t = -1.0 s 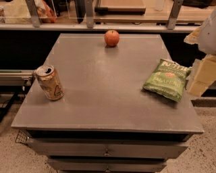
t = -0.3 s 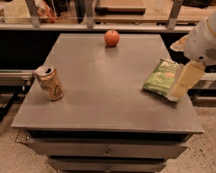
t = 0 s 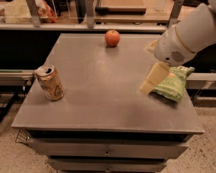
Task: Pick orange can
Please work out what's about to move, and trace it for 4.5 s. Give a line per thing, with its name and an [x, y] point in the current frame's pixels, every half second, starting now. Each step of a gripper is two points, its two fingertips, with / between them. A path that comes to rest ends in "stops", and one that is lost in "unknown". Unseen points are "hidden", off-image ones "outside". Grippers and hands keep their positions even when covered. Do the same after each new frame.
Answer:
orange can: [50, 83] [50, 83] [50, 83] [50, 83] [50, 83] [50, 83] [50, 83] [50, 81] [56, 75] [66, 64]
robot gripper: [141, 93]/[145, 50] [110, 86]/[120, 45] [105, 84]/[116, 44] [87, 87]/[102, 46] [65, 89]/[82, 48] [48, 91]/[67, 53] [38, 93]/[55, 62] [38, 87]/[52, 65] [44, 78]/[57, 61] [55, 66]/[69, 50]

